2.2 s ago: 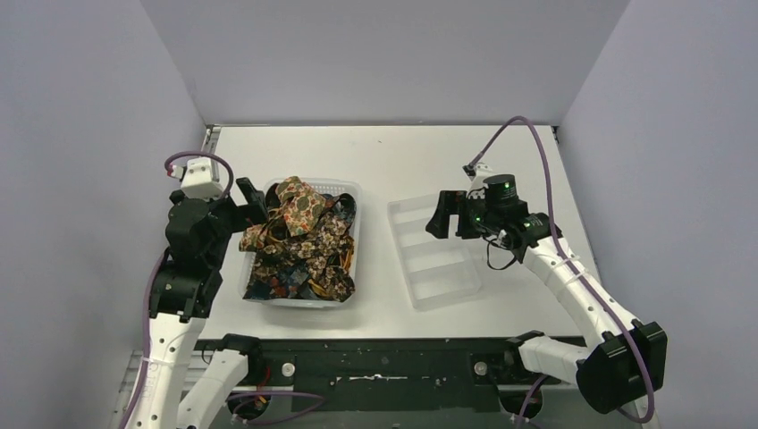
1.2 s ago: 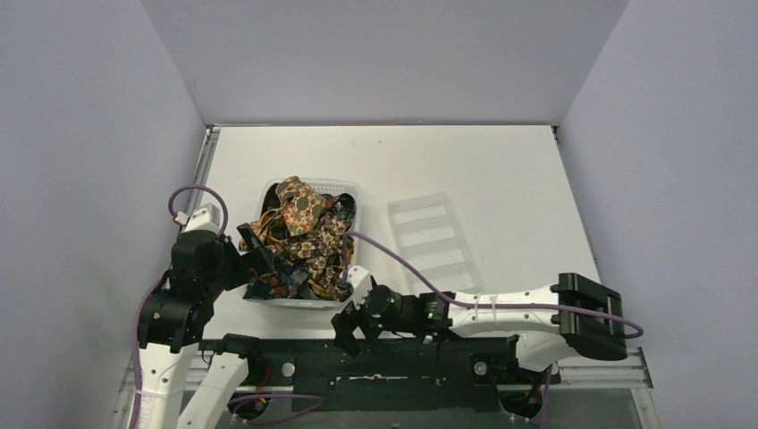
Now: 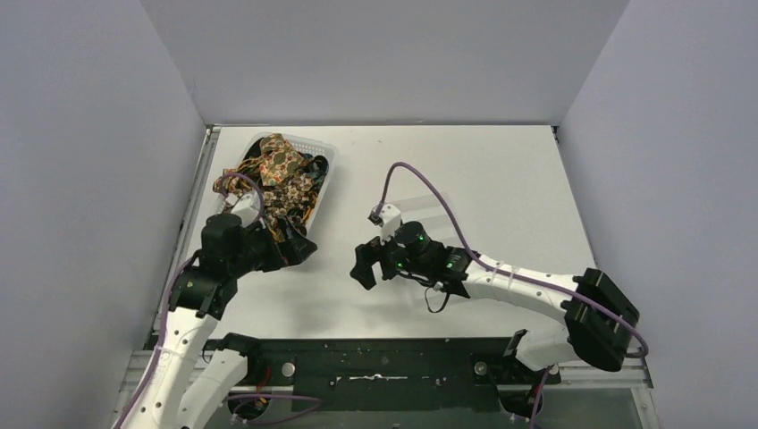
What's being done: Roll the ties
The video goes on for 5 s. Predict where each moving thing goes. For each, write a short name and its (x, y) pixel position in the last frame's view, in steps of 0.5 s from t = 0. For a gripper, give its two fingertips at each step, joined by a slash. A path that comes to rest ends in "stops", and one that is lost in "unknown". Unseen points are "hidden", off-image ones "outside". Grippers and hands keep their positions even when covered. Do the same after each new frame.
white basket of ties: (276, 192) (274, 191) (261, 183) stops
clear compartment tray: (434, 250) (434, 250) (434, 250) (433, 226) (432, 202) (436, 186) (451, 175) (458, 172) stops
dark floral tie: (284, 203) (281, 203) (263, 196) stops
robot's left gripper: (287, 251)/(316, 245) (327, 253)/(359, 252) (296, 233)/(328, 225) (319, 236)/(349, 233) (324, 244)/(353, 241) (296, 241)/(329, 235) (289, 249)/(323, 243) (272, 224)/(308, 216) (237, 197)/(262, 189) (228, 197)/(256, 188) (246, 201)/(248, 201)
robot's right gripper: (351, 273)/(377, 254) (373, 306)/(397, 287) (385, 328)/(412, 308) (430, 265)/(464, 265) (467, 217)/(499, 227) (364, 242)/(393, 237) (416, 220)/(447, 224) (454, 205)/(485, 214) (419, 225)/(449, 229) (419, 232)/(449, 236) (418, 233)/(448, 237)

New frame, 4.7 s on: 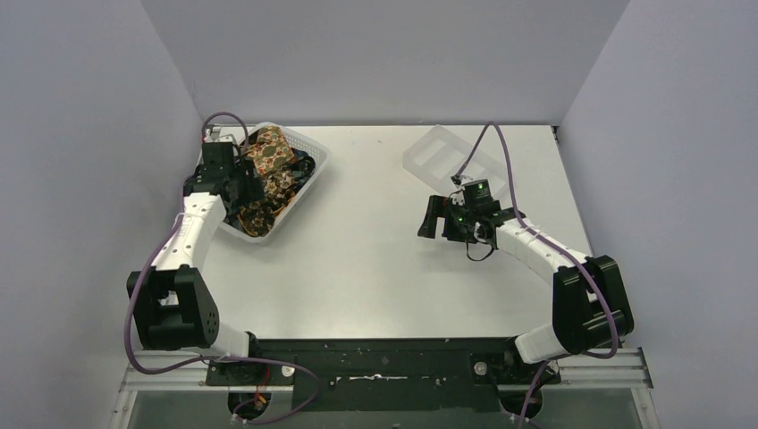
white basket of ties: (258, 181) (258, 181) (258, 181) (258, 181) (258, 181) (258, 181) (258, 181) (258, 181) (258, 176) (264, 170) (269, 165)
dark floral tie: (261, 199) (261, 199) (320, 213) (376, 244) (379, 255) (377, 252) (377, 251) (378, 250) (393, 243) (405, 241) (409, 242)
robot's left gripper: (235, 201)/(258, 195) (246, 196)/(247, 196) (324, 163)/(325, 163) (367, 225)/(391, 236) (318, 245)/(350, 245) (288, 248)/(321, 239) (277, 252)/(311, 240) (273, 255)/(306, 244) (258, 246)/(289, 233) (291, 235)/(322, 228) (290, 235)/(321, 227)
robot's right gripper: (419, 233)/(449, 237) (419, 234)/(448, 238) (424, 225)/(455, 229) (451, 211)/(483, 219) (407, 250)/(433, 244) (358, 291)/(373, 274) (363, 293)/(374, 280) (366, 279)/(369, 277) (464, 229)/(467, 230) (496, 239)/(499, 241) (489, 237)/(493, 239)

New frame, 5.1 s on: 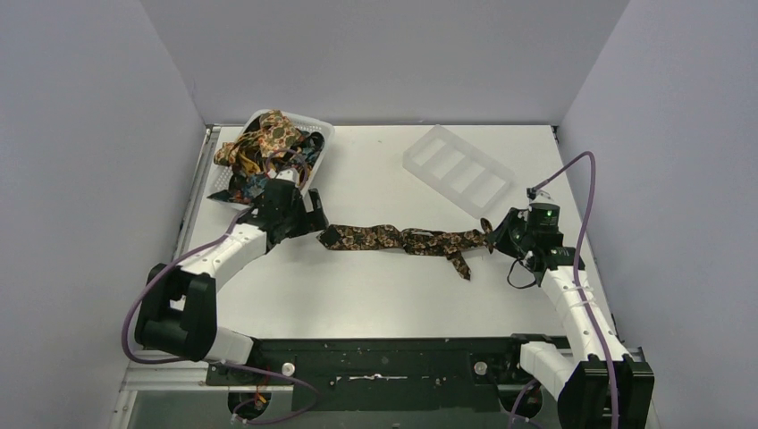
dark floral tie: (409, 242) (409, 242) (409, 242) (408, 242) (398, 243) (379, 248) (382, 247) (391, 245) (399, 243) (395, 245) (384, 251)
robot's left gripper: (296, 229)/(327, 221) (263, 218)/(293, 205) (300, 229)/(334, 227) (315, 237)/(337, 238) (310, 243)/(311, 243) (277, 260)/(278, 259) (297, 257)/(309, 253) (311, 262)/(323, 258) (290, 261)/(301, 256) (288, 258)/(304, 251) (283, 253)/(302, 245)
robot's right gripper: (489, 237)/(493, 239) (489, 234)/(494, 236) (489, 232)/(493, 234) (485, 232)/(490, 234) (485, 225)/(490, 227) (483, 225)/(504, 233) (451, 256)/(472, 258) (468, 249)/(470, 250) (506, 237)/(508, 238) (454, 217)/(456, 217) (423, 271)/(423, 269)

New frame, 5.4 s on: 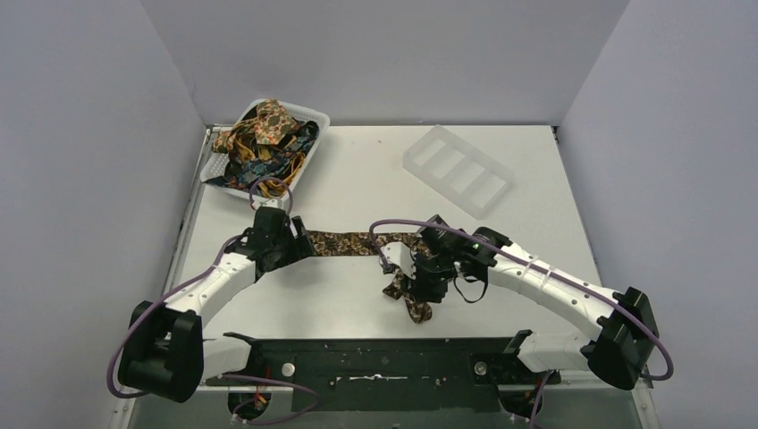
dark floral tie: (377, 255) (378, 261) (381, 258) (383, 249) (389, 242) (391, 242) (391, 243) stops
robot's left gripper: (289, 258)/(313, 249) (294, 254)/(320, 247) (313, 238)/(340, 237) (314, 239)/(334, 236) (299, 241)/(315, 236) (286, 250)/(301, 244) (283, 260)/(298, 254) (283, 262)/(299, 256) (300, 250)/(322, 245) (369, 222)/(392, 229) (402, 218)/(418, 226)
robot's right gripper: (417, 300)/(417, 288) (402, 278)/(418, 260) (377, 331)/(392, 313) (391, 315)/(392, 314) (476, 237)/(478, 237) (497, 213)/(499, 213) (504, 241)/(509, 244) (514, 228)/(530, 242) (476, 241)/(488, 248) (453, 236)/(464, 241) (484, 236)/(495, 242)

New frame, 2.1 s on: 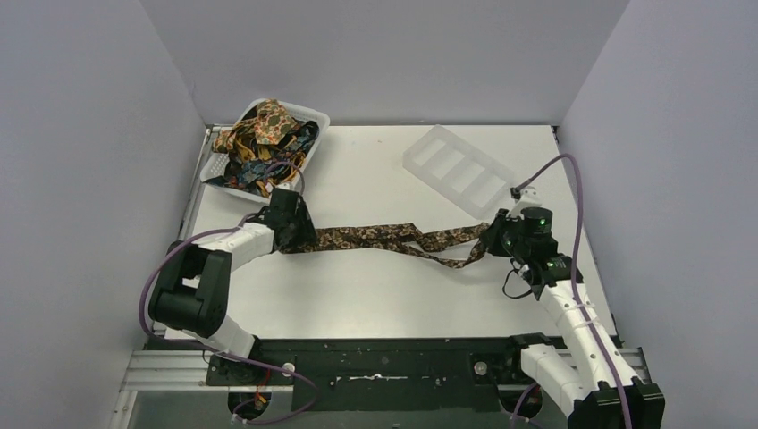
robot's left gripper: (296, 242)/(312, 237) (286, 251)/(301, 245) (283, 260)/(298, 254) (283, 263)/(300, 257) (309, 249)/(331, 245) (375, 218)/(397, 227) (403, 220)/(419, 228) (406, 220)/(415, 225) (407, 219)/(408, 220) (349, 207)/(351, 207) (298, 234)/(300, 234)
robot's right gripper: (481, 235)/(483, 235) (498, 215)/(500, 216) (502, 238)/(514, 247) (510, 228)/(525, 240) (467, 239)/(479, 244) (456, 238)/(467, 242) (484, 236)/(495, 243) (479, 244)/(489, 250) (475, 251)/(485, 257) (472, 250)/(483, 257) (471, 245)/(481, 252)

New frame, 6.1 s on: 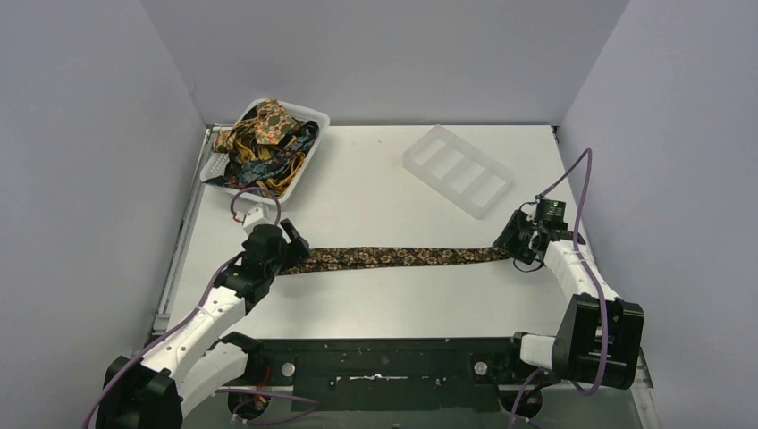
robot's left gripper: (283, 254)/(305, 243) (288, 269)/(305, 260) (285, 273)/(297, 266) (281, 269)/(293, 262) (281, 268)/(291, 261) (281, 267)/(291, 260) (282, 264)/(290, 258) (273, 266)/(285, 257) (290, 248)/(304, 240) (296, 254)/(311, 247) (281, 260)/(293, 253)
robot's right gripper: (495, 245)/(508, 252) (501, 239)/(514, 245) (496, 237)/(511, 239) (500, 242)/(513, 245) (499, 244)/(515, 247) (507, 250)/(510, 250) (518, 245)/(525, 249) (531, 238)/(545, 249) (506, 240)/(516, 248) (507, 247)/(517, 255) (500, 238)/(512, 246)

